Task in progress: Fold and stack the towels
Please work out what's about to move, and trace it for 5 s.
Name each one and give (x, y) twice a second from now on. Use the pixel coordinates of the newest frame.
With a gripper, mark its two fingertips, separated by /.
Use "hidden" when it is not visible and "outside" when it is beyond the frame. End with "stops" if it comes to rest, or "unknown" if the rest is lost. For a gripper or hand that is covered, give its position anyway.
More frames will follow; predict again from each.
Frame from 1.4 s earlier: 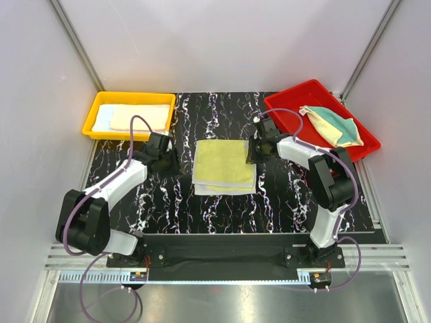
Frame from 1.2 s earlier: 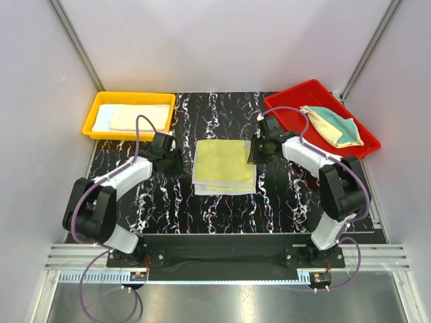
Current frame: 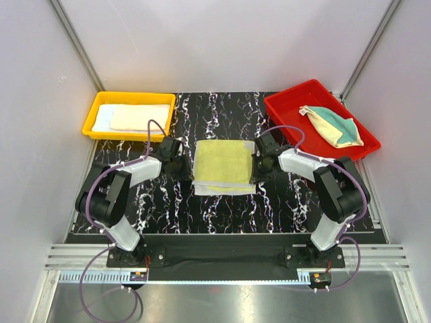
yellow and grey towel: (224, 167) (224, 167) (224, 167) (224, 168) (224, 169) (225, 174) (225, 174) (225, 177) (224, 179) stops
robot's left gripper: (194, 178)/(194, 178) (195, 177)/(195, 177) (196, 175)/(196, 175) (196, 176)/(196, 176) (198, 170)/(198, 170) (197, 194)/(197, 194) (197, 183)/(197, 183) (195, 199)/(195, 199) (194, 201)/(195, 201) (192, 163)/(198, 163) (195, 159)/(200, 159)
robot's right gripper: (251, 182)/(253, 182) (251, 180)/(251, 180) (252, 177)/(252, 177) (251, 178)/(251, 178) (252, 168)/(252, 168) (259, 188)/(259, 188) (256, 179)/(256, 179) (258, 194)/(258, 194) (256, 195)/(259, 196) (251, 159)/(254, 159) (249, 156)/(251, 156)

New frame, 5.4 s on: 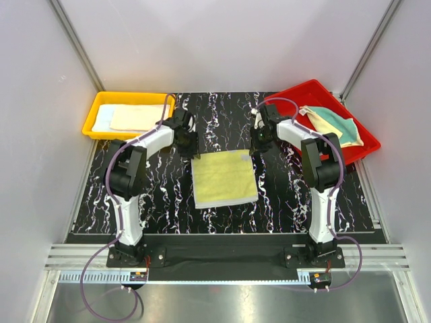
yellow and grey towel: (224, 179) (224, 179) (224, 179) (224, 179) (225, 175) (225, 170) (223, 169) (223, 176) (223, 179) stops
robot's left gripper: (194, 158)/(200, 157) (188, 147)/(195, 148) (191, 154)/(197, 156) (193, 156)/(193, 156) (194, 151)/(194, 151) (193, 140)/(193, 140) (191, 148)/(191, 148) (191, 162)/(191, 162) (192, 177)/(192, 177) (192, 188)/(192, 188) (198, 185)/(203, 187)
robot's right gripper: (250, 154)/(253, 154) (247, 142)/(252, 140) (247, 151)/(251, 149) (249, 152)/(249, 152) (251, 149)/(251, 149) (253, 141)/(253, 141) (255, 148)/(255, 148) (255, 162)/(255, 162) (255, 174)/(255, 174) (254, 181)/(255, 180) (251, 174)/(253, 173)

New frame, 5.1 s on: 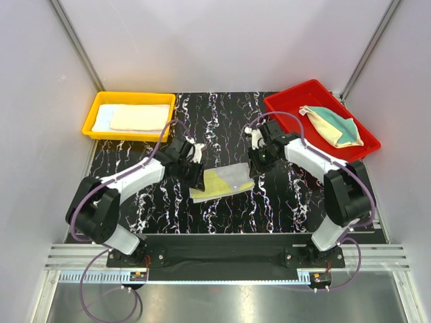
yellow and grey towel: (222, 182) (224, 184) (224, 184) (224, 184) (224, 183) (224, 180) (200, 155) (169, 130) (152, 119) (141, 118) (138, 118)
robot's left gripper: (200, 188)/(205, 189) (200, 191)/(207, 191) (187, 196)/(195, 193) (188, 194)/(197, 190) (191, 192)/(198, 189) (196, 179)/(196, 179) (179, 147)/(179, 147) (146, 117)/(146, 117) (124, 108)/(124, 108) (116, 115)/(116, 115) (113, 114)/(113, 114)
robot's right gripper: (250, 177)/(252, 176) (257, 183)/(259, 182) (249, 185)/(251, 185) (248, 185)/(251, 185) (248, 180)/(251, 180) (248, 176)/(251, 176) (249, 164)/(253, 163) (247, 157)/(250, 157) (246, 140)/(250, 139) (249, 143)/(252, 143) (248, 144)/(252, 144)

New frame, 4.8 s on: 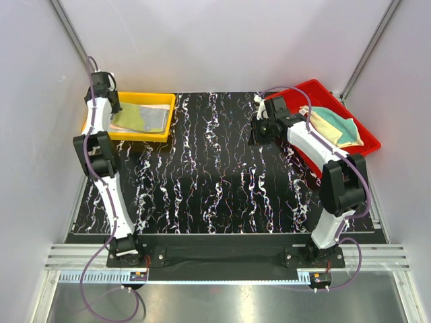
pale yellow towel with teal whale: (333, 127) (333, 127) (333, 127) (333, 127) (327, 123) (295, 117) (234, 165) (234, 161) stops
robot's left gripper: (113, 113)/(113, 113) (111, 116)/(112, 116) (124, 115)/(145, 113) (181, 128)/(204, 136) (172, 135)/(196, 140) (177, 134)/(199, 139) (180, 157)/(200, 159) (191, 155)/(207, 153) (196, 150)/(210, 148) (196, 148)/(210, 146) (192, 149)/(208, 148)
robot's right gripper: (249, 144)/(252, 144) (248, 144)/(252, 144) (262, 130)/(269, 131) (314, 118)/(326, 124) (328, 131)/(328, 131) (301, 89)/(302, 89) (257, 173)/(264, 176) (238, 138)/(243, 139) (235, 137)/(239, 137) (236, 134)/(238, 134) (230, 140)/(233, 140)

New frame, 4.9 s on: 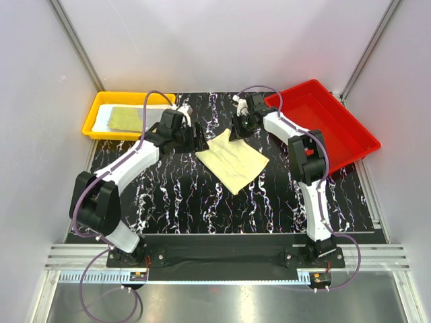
pale yellow towel with teal whale: (233, 161) (233, 161) (233, 161) (221, 146) (205, 170) (200, 183) stops
robot's left gripper: (193, 149)/(208, 147) (198, 138)/(211, 140) (212, 146)/(213, 146) (211, 125)/(211, 125) (216, 196)/(216, 196) (177, 165)/(190, 164) (166, 164)/(177, 159) (169, 162)/(179, 157) (170, 160)/(179, 155) (175, 156)/(184, 152) (181, 152)/(185, 151)
robot's right gripper: (230, 140)/(233, 139) (237, 144)/(242, 143) (242, 136)/(247, 135) (248, 130)/(256, 129) (262, 146)/(270, 146) (229, 146)/(234, 146) (203, 162)/(208, 161) (208, 170)/(214, 168) (211, 171)/(216, 168) stops

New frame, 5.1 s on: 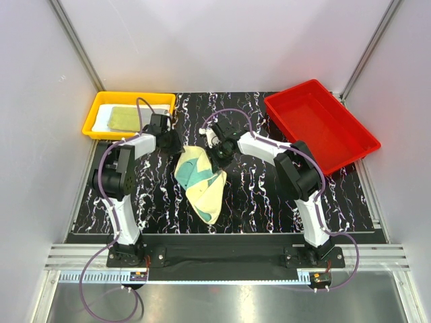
pale yellow towel with teal whale: (201, 184) (201, 180) (216, 166) (227, 157) (225, 171) (222, 148) (221, 153) (220, 163) (220, 168) stops
robot's left gripper: (183, 152)/(185, 151) (183, 144)/(183, 144) (183, 117)/(183, 117) (195, 133)/(195, 133) (186, 111)/(186, 111) (200, 99)/(200, 99) (196, 119)/(196, 119) (193, 146)/(193, 146) (179, 162)/(187, 160) (188, 172)/(197, 168) (193, 173)/(196, 172)
robot's right gripper: (213, 172)/(215, 171) (221, 161)/(221, 161) (256, 119)/(256, 119) (287, 129)/(287, 129) (262, 110)/(262, 110) (253, 102)/(253, 102) (251, 120)/(251, 120) (248, 150)/(248, 150) (243, 179)/(243, 179) stops

